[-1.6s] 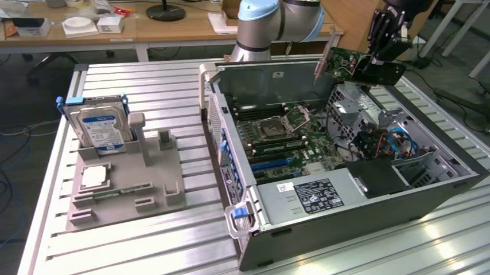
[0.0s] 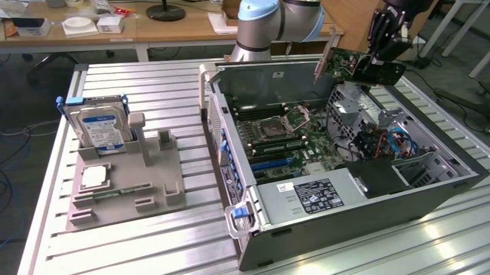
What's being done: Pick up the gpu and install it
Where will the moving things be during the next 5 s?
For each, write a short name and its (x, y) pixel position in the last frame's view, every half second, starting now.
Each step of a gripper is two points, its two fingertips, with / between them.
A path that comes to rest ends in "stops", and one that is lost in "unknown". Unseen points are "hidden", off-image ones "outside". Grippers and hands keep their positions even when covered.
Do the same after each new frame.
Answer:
graphics card: (361, 66) (361, 67) (360, 67) (357, 67) (352, 67) (347, 68) (341, 68) (336, 69) (334, 70) (333, 71) (332, 73)
gripper: (368, 66)/(370, 71) (367, 66)/(370, 71) (367, 66)/(370, 71) (364, 67)/(367, 72) (359, 67)/(363, 72) (354, 68)/(358, 73) (348, 68)/(351, 73) (342, 69)/(346, 74) (340, 69)/(344, 75) stops

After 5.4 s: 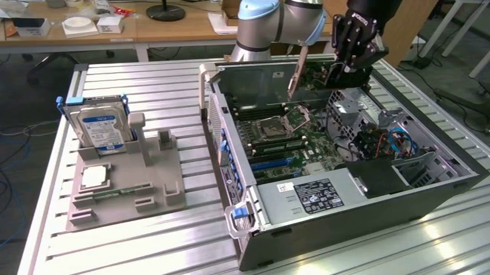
graphics card: (331, 75) (326, 78) (322, 82) (322, 83) (316, 88) (307, 93) (305, 96) (303, 99) (300, 103) (298, 106) (296, 110)
gripper: (337, 74)/(341, 79) (332, 78)/(336, 83) (327, 81)/(331, 87) (328, 82)/(332, 88) (321, 86)/(325, 91) (313, 90)/(317, 96) (312, 94)/(316, 100) (310, 97)/(313, 102) (310, 99)/(314, 105) (307, 104)/(311, 109) (302, 107)/(306, 113)

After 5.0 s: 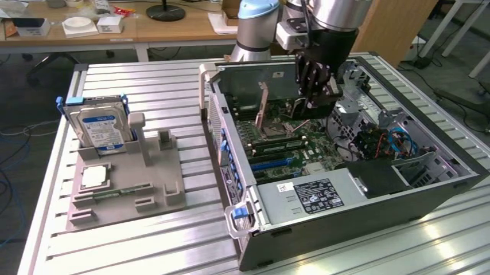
graphics card: (296, 110) (294, 114) (292, 118) (289, 122) (287, 126) (285, 130) (283, 133) (281, 137) (279, 141) (277, 145) (276, 148)
gripper: (302, 107)/(306, 113) (300, 111)/(303, 117) (296, 116)/(299, 122) (292, 120)/(296, 126) (293, 125)/(297, 131) (290, 129)/(293, 135) (289, 132)/(292, 138) (288, 136)/(291, 142) (285, 139)/(288, 145) (282, 141)/(285, 147) (281, 144)/(284, 150)

